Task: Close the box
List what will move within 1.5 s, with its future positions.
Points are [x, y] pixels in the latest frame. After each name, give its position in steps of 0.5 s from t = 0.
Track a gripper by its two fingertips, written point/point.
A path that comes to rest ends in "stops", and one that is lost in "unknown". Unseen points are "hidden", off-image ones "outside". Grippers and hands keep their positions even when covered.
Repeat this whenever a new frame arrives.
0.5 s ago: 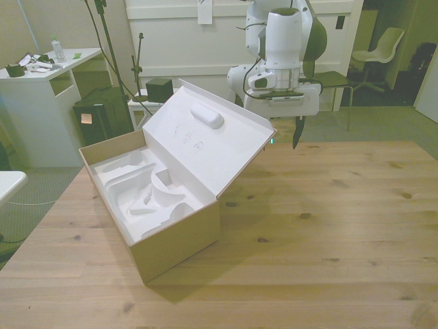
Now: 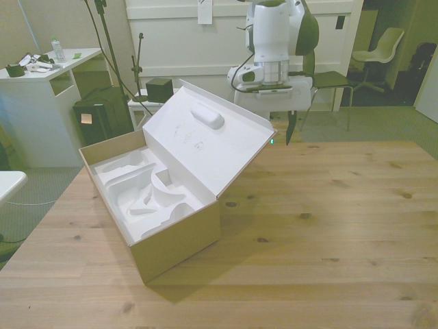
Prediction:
cardboard box with hinged lid: [174, 178] [167, 175] [150, 197] [149, 202]
gripper: [256, 143]/[284, 142] [191, 101]/[219, 99] [126, 81]/[146, 83] [219, 111]/[248, 109]

